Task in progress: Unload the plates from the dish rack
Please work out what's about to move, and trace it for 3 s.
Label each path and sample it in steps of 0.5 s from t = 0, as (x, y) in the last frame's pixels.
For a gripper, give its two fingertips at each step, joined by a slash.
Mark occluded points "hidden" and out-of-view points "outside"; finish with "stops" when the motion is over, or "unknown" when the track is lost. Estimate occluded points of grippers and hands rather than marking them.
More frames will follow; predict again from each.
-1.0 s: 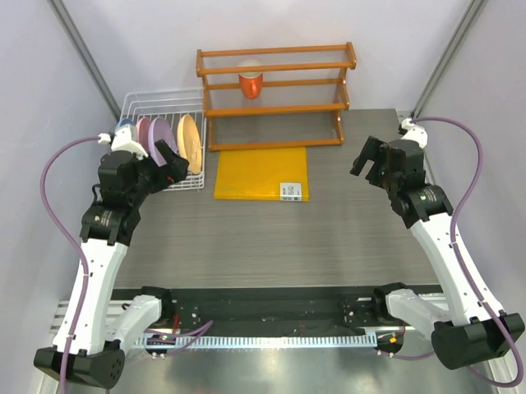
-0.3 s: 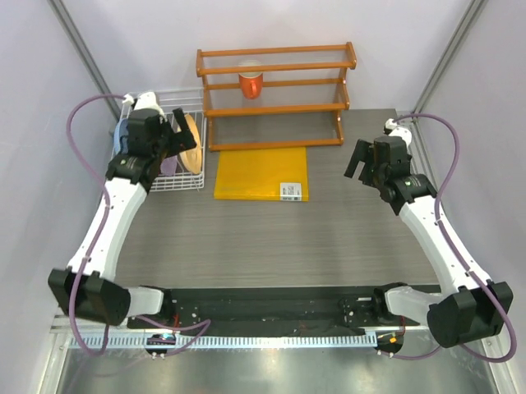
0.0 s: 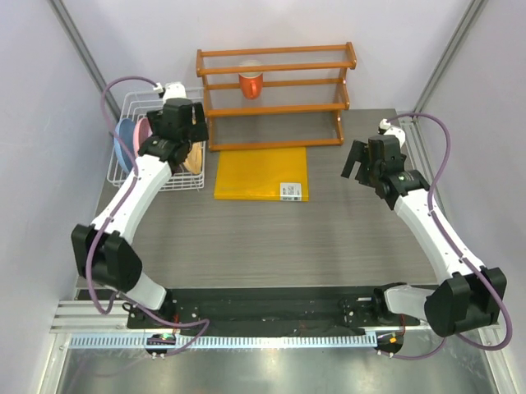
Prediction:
yellow plate: (190, 144) (190, 144) (186, 137) (195, 124) (254, 137) (285, 152) (287, 152)
robot's left gripper: (167, 134)/(196, 128) (171, 144)/(186, 142) (176, 139)/(176, 139) (183, 120)/(183, 120) (237, 134)/(237, 134) (277, 151)/(277, 151) (279, 143)/(279, 143)
robot's right gripper: (348, 169)/(377, 178) (346, 172)/(375, 180) (346, 175)/(374, 183) (346, 174)/(375, 182) (341, 170)/(369, 177) (339, 179)/(366, 185) (343, 183)/(371, 191)

